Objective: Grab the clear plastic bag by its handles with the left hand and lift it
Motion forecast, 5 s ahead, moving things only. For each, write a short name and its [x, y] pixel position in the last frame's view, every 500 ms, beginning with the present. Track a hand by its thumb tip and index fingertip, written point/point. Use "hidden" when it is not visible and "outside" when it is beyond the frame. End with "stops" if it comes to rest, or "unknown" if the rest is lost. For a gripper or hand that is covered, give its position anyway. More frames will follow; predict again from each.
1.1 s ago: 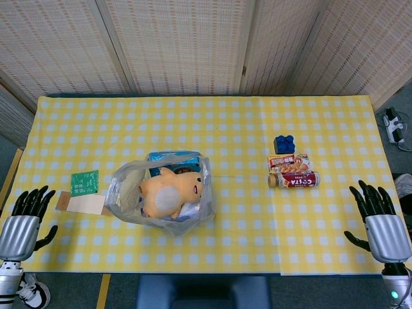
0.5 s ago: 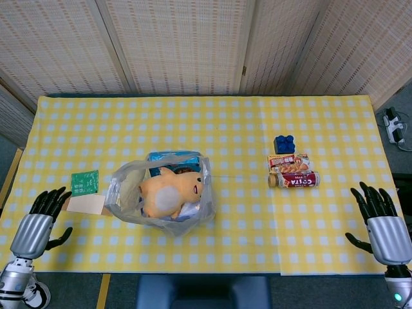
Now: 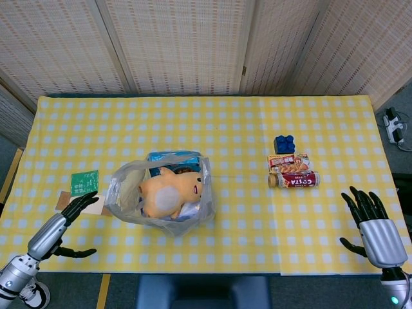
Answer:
clear plastic bag: [162, 194] [162, 194] [162, 194] [162, 194] [162, 194] [162, 194] [163, 194] [165, 194] [169, 193] [171, 193] [174, 193]
left robot hand: [96, 250]/[99, 198] [101, 254]/[111, 192] [114, 243]/[120, 184] [123, 243]/[131, 186] [121, 243]/[130, 189] [121, 246]/[131, 194] [125, 253]/[138, 203] [135, 250]/[151, 201] [150, 249]/[172, 199] [166, 244]/[190, 193] [179, 240]/[205, 190]

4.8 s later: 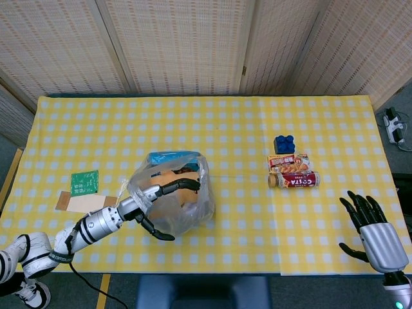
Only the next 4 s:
clear plastic bag: [173, 193] [175, 192] [176, 193] [178, 194] [178, 196] [177, 196] [174, 192] [162, 190] [167, 166]
orange plush toy: [170, 192] [170, 192] [171, 192] [173, 193] [173, 194] [173, 193] [170, 190] [160, 196] [165, 173]
blue snack package: [174, 164] [174, 164] [175, 165] [174, 168] [173, 170] [171, 171] [167, 169] [151, 173] [154, 149]
left robot hand: [174, 239]/[198, 189] [186, 242]/[215, 191] [198, 242]/[229, 190] [203, 247]/[241, 194] [208, 233]/[212, 211] [204, 209]/[187, 211] [185, 180]/[164, 193] [178, 142]/[153, 159] [188, 116]/[160, 135]
right robot hand: [339, 244]/[340, 198] [341, 243]/[342, 197] [342, 242]/[343, 196] [343, 241]/[345, 196] [343, 242]/[345, 196] [343, 243]/[345, 198] [342, 245]/[343, 200] [344, 245]/[348, 200] [348, 243]/[352, 196]

